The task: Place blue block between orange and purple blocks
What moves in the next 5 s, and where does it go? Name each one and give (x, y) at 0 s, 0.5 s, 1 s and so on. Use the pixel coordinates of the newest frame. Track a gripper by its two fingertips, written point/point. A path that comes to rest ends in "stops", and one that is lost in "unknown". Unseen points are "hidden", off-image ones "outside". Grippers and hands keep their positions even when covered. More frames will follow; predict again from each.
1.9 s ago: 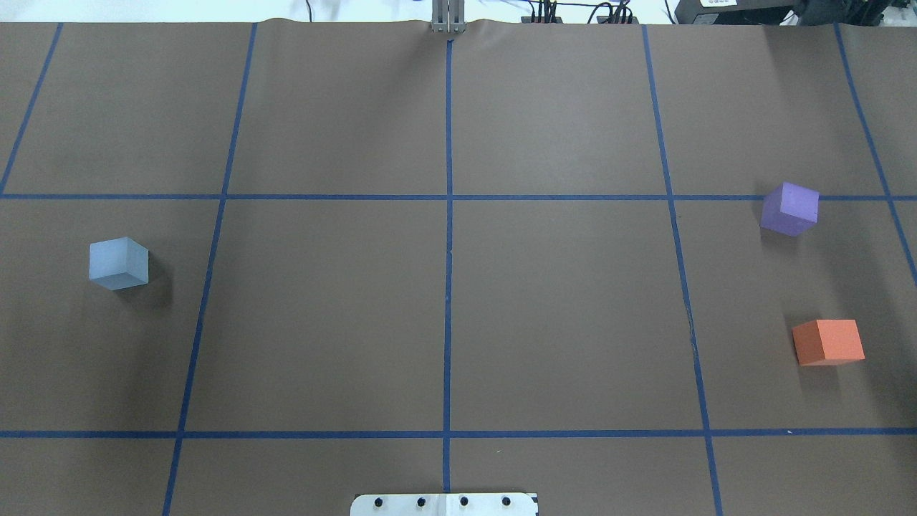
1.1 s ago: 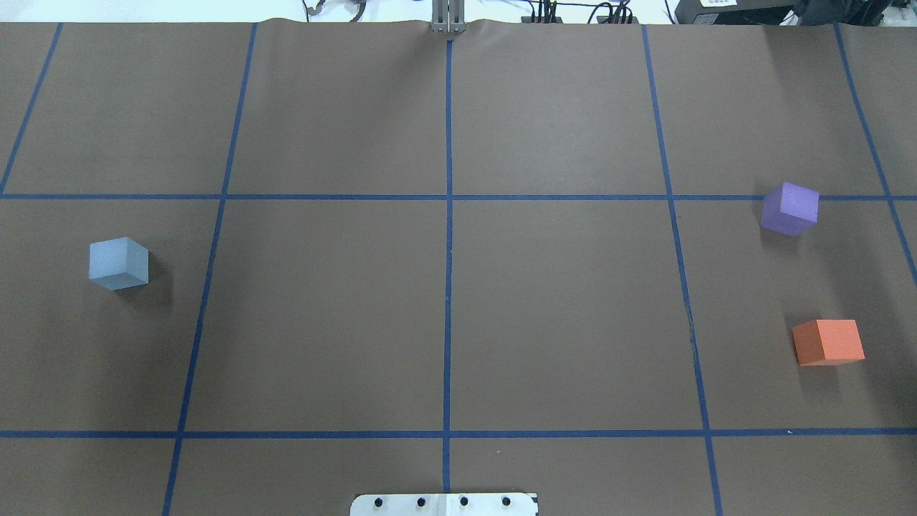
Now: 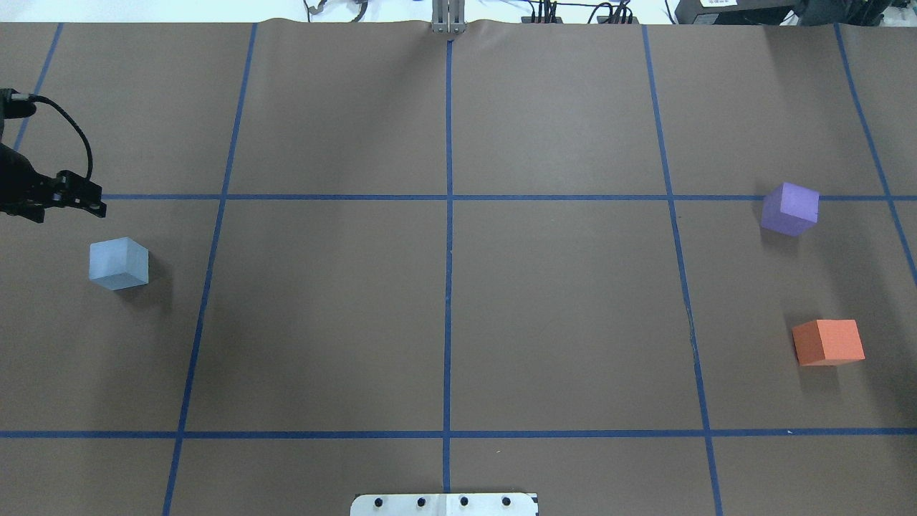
light blue block: (119, 264) (122, 262) (139, 256) (155, 249) (192, 245) (349, 244) (432, 248) (443, 259) stops
robot's left gripper: (41, 214)/(99, 210) (83, 245)/(139, 241) (93, 268)/(146, 265) (115, 272)/(148, 271) (201, 237)/(235, 236) (363, 241)/(395, 240) (421, 256)/(452, 256) (428, 267)/(459, 268) (415, 250)/(468, 249) (342, 214)/(402, 213) (207, 190)/(268, 197)
robot's right gripper: outside outside outside outside outside outside outside (900, 106)/outside (834, 63)/(899, 80) (684, 85)/(759, 103) (486, 174)/(564, 180)

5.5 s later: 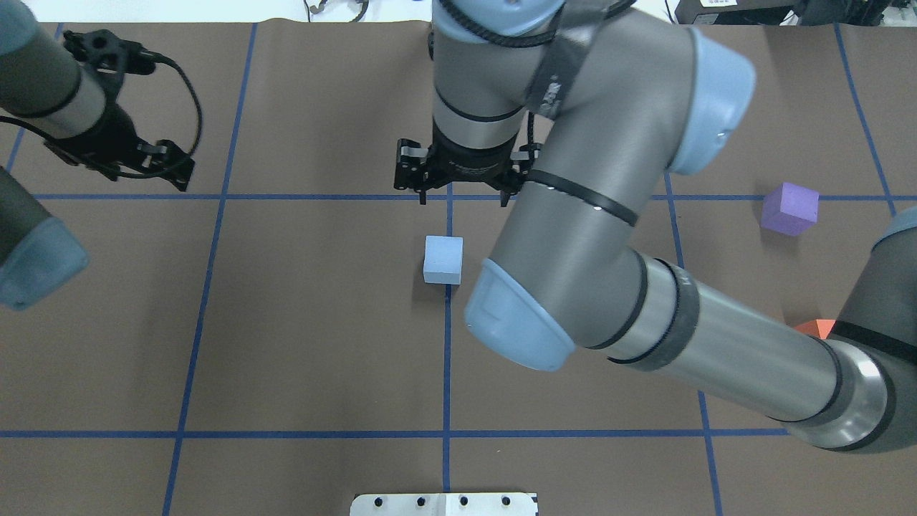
light blue block: (443, 259) (443, 259) (443, 259) (447, 259) (451, 258) (567, 227) (714, 197) (791, 203) (821, 226) (820, 245) (816, 263)
robot's left gripper: (49, 160)/(115, 173) outside/(32, 168) outside/(27, 171) outside/(28, 171) outside/(20, 169) outside outside outside outside stops
robot's right gripper: (399, 207)/(466, 211) (404, 239)/(462, 239) (416, 258)/(469, 258) (423, 269)/(466, 269) (427, 264)/(461, 266) (534, 235)/(570, 234) (686, 209)/(720, 204) (782, 223)/(812, 219) (797, 244)/(827, 242) (788, 270)/(818, 268) (785, 285)/(814, 283)

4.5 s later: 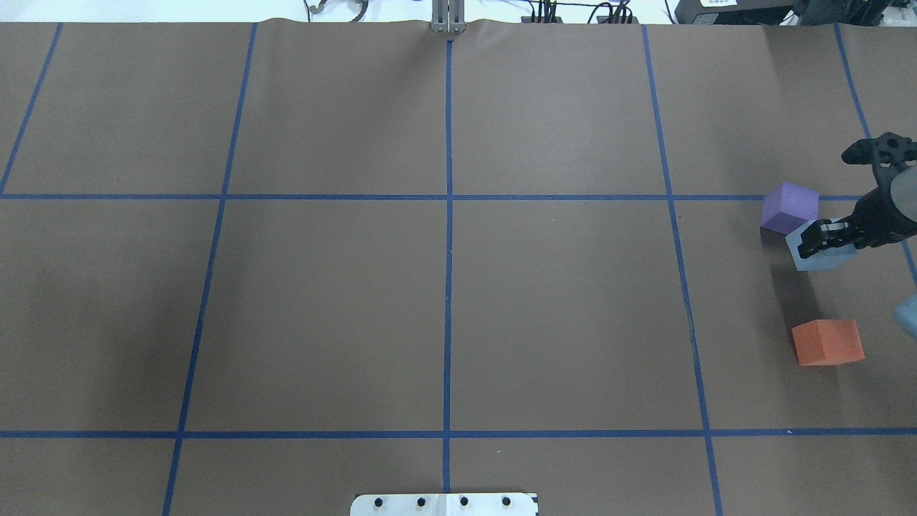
light blue block: (820, 245) (816, 263) (814, 275) stops
robot's right gripper: (788, 271)/(818, 269) (785, 285)/(814, 283) (782, 284)/(828, 281) (794, 260)/(844, 256) (903, 216)/outside outside outside outside stops

